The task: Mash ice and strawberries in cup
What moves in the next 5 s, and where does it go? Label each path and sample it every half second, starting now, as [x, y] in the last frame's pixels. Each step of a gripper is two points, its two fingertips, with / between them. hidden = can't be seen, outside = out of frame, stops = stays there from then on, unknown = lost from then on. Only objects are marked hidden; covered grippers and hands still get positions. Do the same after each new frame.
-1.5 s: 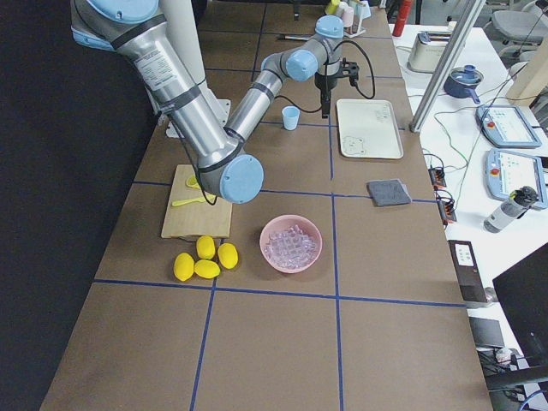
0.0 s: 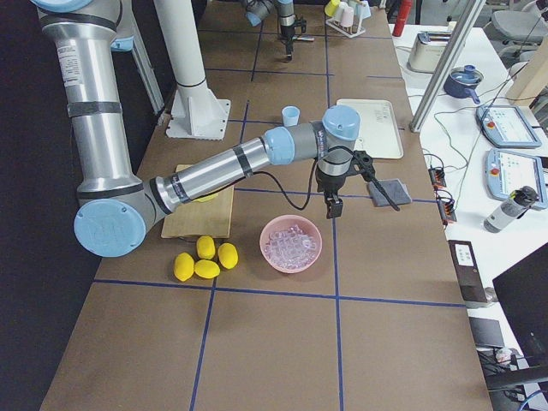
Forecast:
robot's left gripper: [290, 54]/[288, 61] [289, 55]/[288, 62] [289, 56]/[288, 62] [288, 58]/[288, 61] [289, 56]/[289, 58] [289, 51]/[289, 53] [295, 61]/[296, 63] [296, 81]/[298, 84] [290, 95]/[292, 98] [290, 103]/[292, 106] [290, 104]/[292, 107]
robot's right gripper: [321, 192]/[330, 217] [321, 192]/[330, 216] [322, 191]/[330, 215] [322, 191]/[331, 215] [322, 192]/[330, 216] [314, 210]/[321, 236] [294, 249]/[301, 279] [287, 258]/[292, 289] stops

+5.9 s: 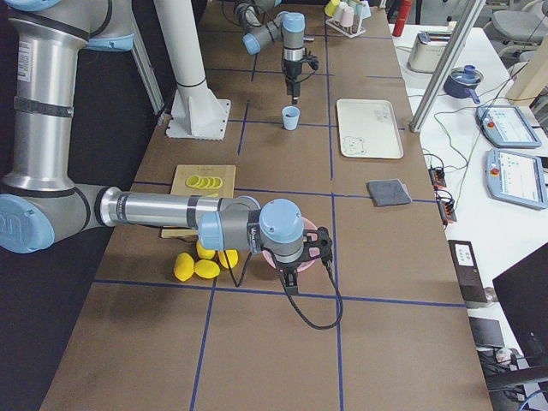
robot's left gripper: [288, 97]/[293, 106] [293, 86]/[297, 95] [297, 52]/[297, 61] [303, 28]/[301, 37] [305, 12]/[303, 21] [305, 19]/[304, 26] [306, 28]/[306, 35] [304, 34]/[304, 42] [302, 35]/[303, 43] [301, 37]/[301, 45] [301, 41]/[301, 44]
robot's right gripper: [289, 255]/[293, 286] [290, 255]/[293, 286] [295, 253]/[300, 284] [308, 251]/[313, 282] stops

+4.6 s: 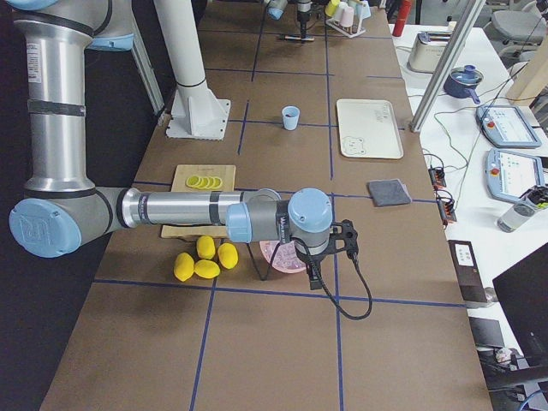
steel muddler with black tip: [296, 38] [296, 37] [306, 29] [317, 20] [325, 33] [321, 41] [312, 47] [303, 52] [303, 63] [304, 75] [304, 87]
robot's left gripper: [301, 38]/[301, 45] [300, 41]/[300, 43] [304, 33]/[303, 35] [323, 21]/[322, 23] [334, 30]/[332, 33] [332, 45]/[330, 47] [317, 46]/[314, 46] [311, 48]/[308, 49] [314, 61]/[311, 63] [312, 72]/[309, 74] [311, 83]/[308, 85]
robot's right gripper: [309, 251]/[314, 282] [310, 250]/[315, 281] [310, 249]/[315, 280] [309, 246]/[314, 277] [308, 243]/[313, 274] [308, 243]/[313, 274] [309, 241]/[314, 272] stops

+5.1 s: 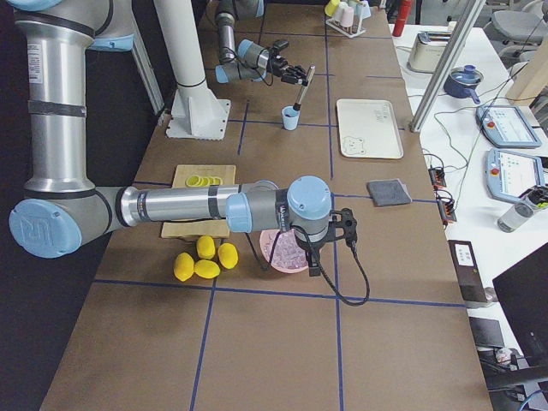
steel muddler with black tip: [304, 88] [302, 91] [301, 93] [300, 95] [300, 96] [300, 97] [301, 89] [304, 64] [307, 52] [310, 46] [313, 40]
robot's left gripper: [310, 84]/[307, 86] [305, 87]/[302, 90] [305, 88]/[302, 90] [305, 90]/[302, 93] [306, 93]/[303, 95] [306, 93]/[303, 96] [307, 87]/[304, 89] [307, 61]/[304, 63] [323, 44]/[319, 44] [335, 39]/[332, 39] [329, 39]/[329, 40]

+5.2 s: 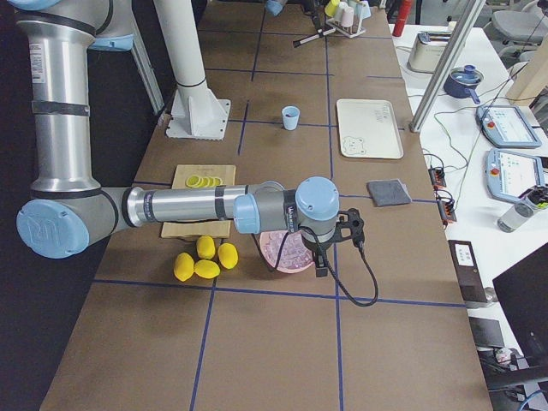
steel muddler with black tip: [314, 37] [301, 31] [296, 30] [296, 30] [295, 31] stops
robot's left gripper: [321, 39]/[321, 40] [306, 33]/[306, 34] [298, 32]/[298, 35] [296, 33]/[296, 36] [299, 34]/[299, 37] [300, 34]/[299, 37] [302, 29]/[300, 36] [302, 26]/[300, 36] [301, 12]/[298, 21] outside outside
robot's right gripper: [315, 238]/[320, 269] [316, 238]/[320, 269] [315, 240]/[320, 270] [315, 240]/[320, 270] [315, 240]/[320, 270] [315, 240]/[320, 270] [316, 240]/[321, 270] [315, 241]/[320, 271] [314, 242]/[319, 272] [313, 246]/[317, 277] [311, 252]/[314, 282]

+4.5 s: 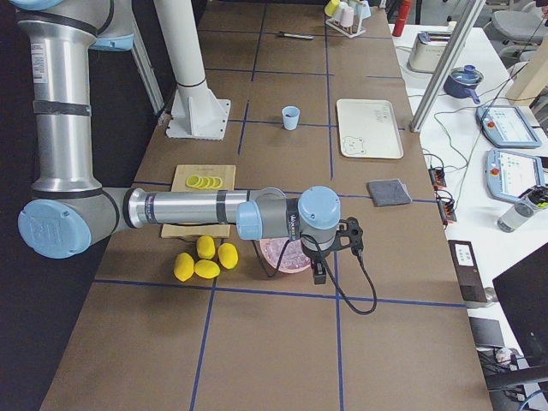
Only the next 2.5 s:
robot's right gripper: [313, 246]/[317, 277] [311, 252]/[314, 282] [307, 256]/[309, 287] [298, 265]/[298, 297] stops

